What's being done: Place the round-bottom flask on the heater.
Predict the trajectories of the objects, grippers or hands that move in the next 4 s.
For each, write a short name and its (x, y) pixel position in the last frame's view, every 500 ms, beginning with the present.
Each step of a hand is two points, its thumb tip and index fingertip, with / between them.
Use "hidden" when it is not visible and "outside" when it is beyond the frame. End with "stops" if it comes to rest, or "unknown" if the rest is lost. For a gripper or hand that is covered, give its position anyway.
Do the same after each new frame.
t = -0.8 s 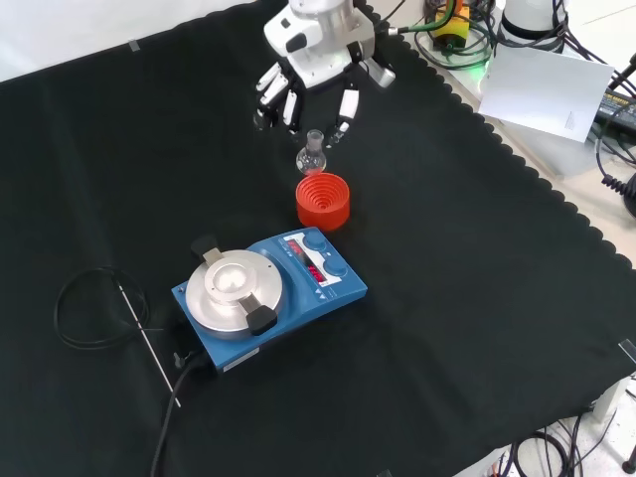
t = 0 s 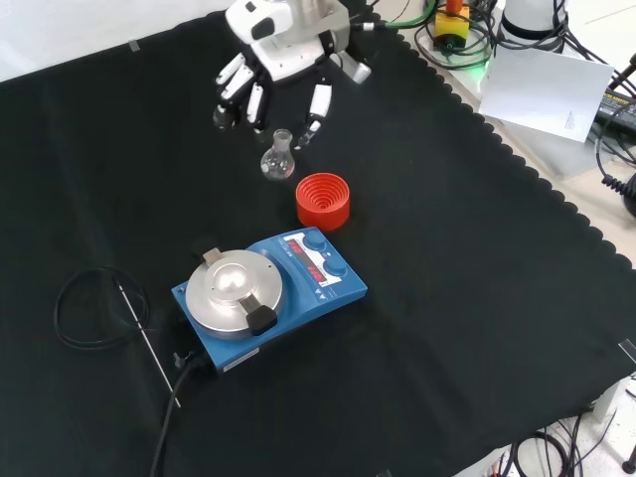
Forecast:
clear glass round-bottom flask: (278, 158) (256, 195) (247, 234) (242, 256) (237, 260) (233, 264) (230, 267) (228, 270) (228, 272)
white robot hand: (298, 147)/(262, 138) (275, 185)/(237, 177) (267, 224)/(228, 220) (263, 244)/(222, 243) (259, 247)/(216, 246) (254, 249)/(211, 249) (251, 250)/(207, 251) stops

